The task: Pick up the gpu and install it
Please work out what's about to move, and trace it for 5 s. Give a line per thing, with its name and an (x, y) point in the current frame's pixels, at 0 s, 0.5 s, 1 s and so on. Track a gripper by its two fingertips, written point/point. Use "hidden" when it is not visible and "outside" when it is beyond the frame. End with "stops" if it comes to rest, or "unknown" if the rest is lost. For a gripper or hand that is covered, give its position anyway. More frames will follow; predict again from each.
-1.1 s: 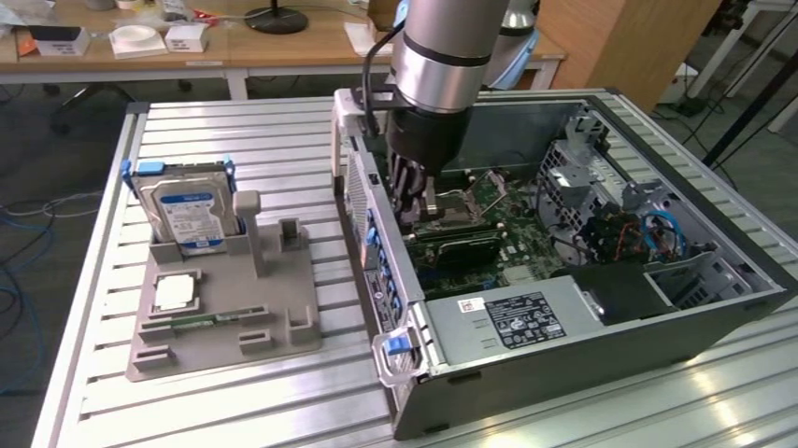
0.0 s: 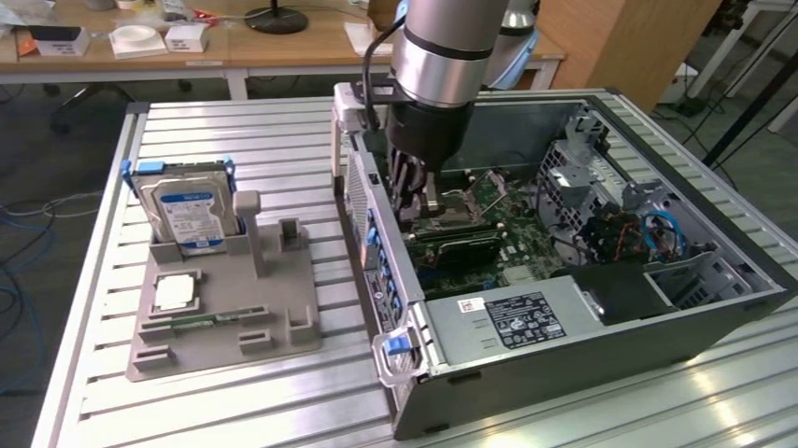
gripper: (400, 228)/(400, 229) (398, 228)/(398, 229) (397, 229)/(397, 229) (396, 232)/(396, 232) (396, 232)/(396, 233) (399, 230)/(399, 231) (403, 228)/(403, 228) (411, 227)/(411, 227) (421, 226)/(421, 226) (432, 225)/(432, 225) (445, 224)/(445, 224)

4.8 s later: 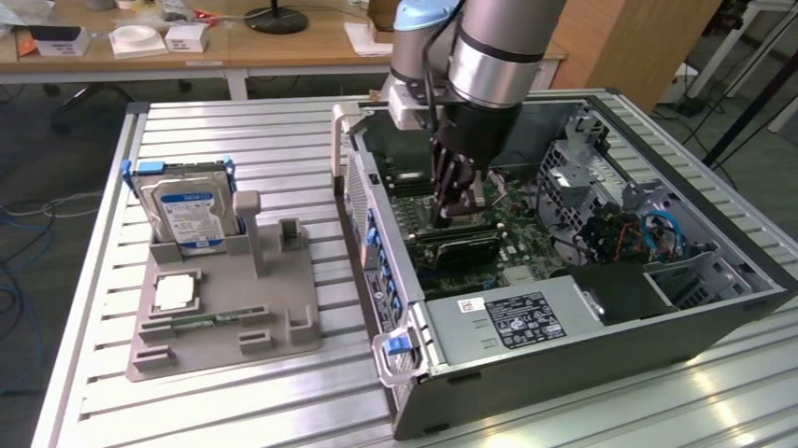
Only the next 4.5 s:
gripper: (439, 224)/(439, 225) (452, 223)/(452, 223) (453, 223)/(453, 223) (459, 226)/(460, 226) (463, 230)/(463, 230) (463, 234)/(463, 234) (462, 238)/(463, 238) (462, 238)/(463, 239) (462, 238)/(463, 239) (466, 229)/(466, 229)

